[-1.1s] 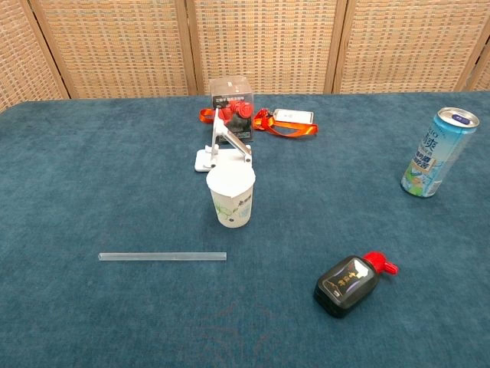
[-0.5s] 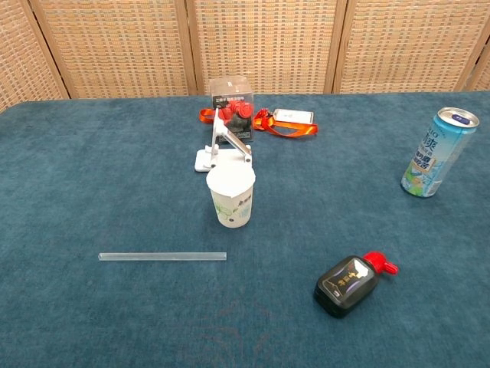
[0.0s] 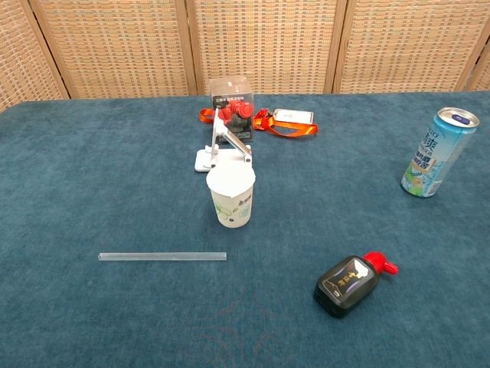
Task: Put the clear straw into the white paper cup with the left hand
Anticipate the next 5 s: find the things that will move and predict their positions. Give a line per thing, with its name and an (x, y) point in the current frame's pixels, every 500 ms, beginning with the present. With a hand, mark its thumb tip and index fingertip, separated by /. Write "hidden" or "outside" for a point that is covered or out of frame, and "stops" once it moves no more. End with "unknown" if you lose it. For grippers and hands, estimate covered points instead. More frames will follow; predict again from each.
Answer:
clear straw: (162, 256) (162, 256) (162, 256) (162, 256) (162, 256) (163, 257) (164, 261) (163, 263) (161, 253) (171, 188) (203, 110)
five-fingered robot hand: outside (38, 238)/(52, 210) (66, 240)/(77, 216) (105, 246)/(113, 227) (119, 255)/(127, 239) (125, 257)/(134, 245) (126, 262)/(135, 249) (127, 263)/(132, 253) (126, 253)/(130, 245) (137, 205)/(140, 197) (178, 147)/(180, 139)

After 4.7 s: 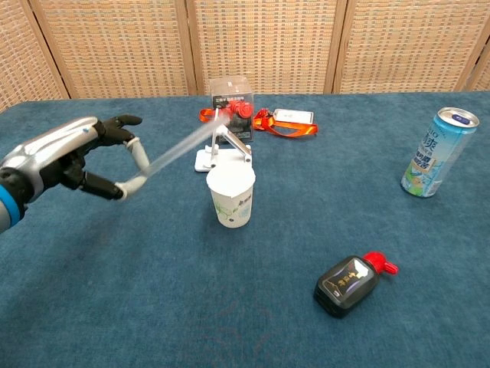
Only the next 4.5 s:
clear straw: (178, 150) (219, 83) (240, 95) (243, 112) (251, 127) (254, 161) (255, 168) stops
five-fingered robot hand: (144, 179)/(147, 170) (201, 126)/(202, 118) (223, 138)/(224, 131) (226, 152)/(227, 145) (227, 155)/(234, 146) (223, 155)/(229, 124) (216, 132)/(221, 99) (211, 88)/(218, 59) (106, 101)/(111, 37) (3, 124)/(5, 25)

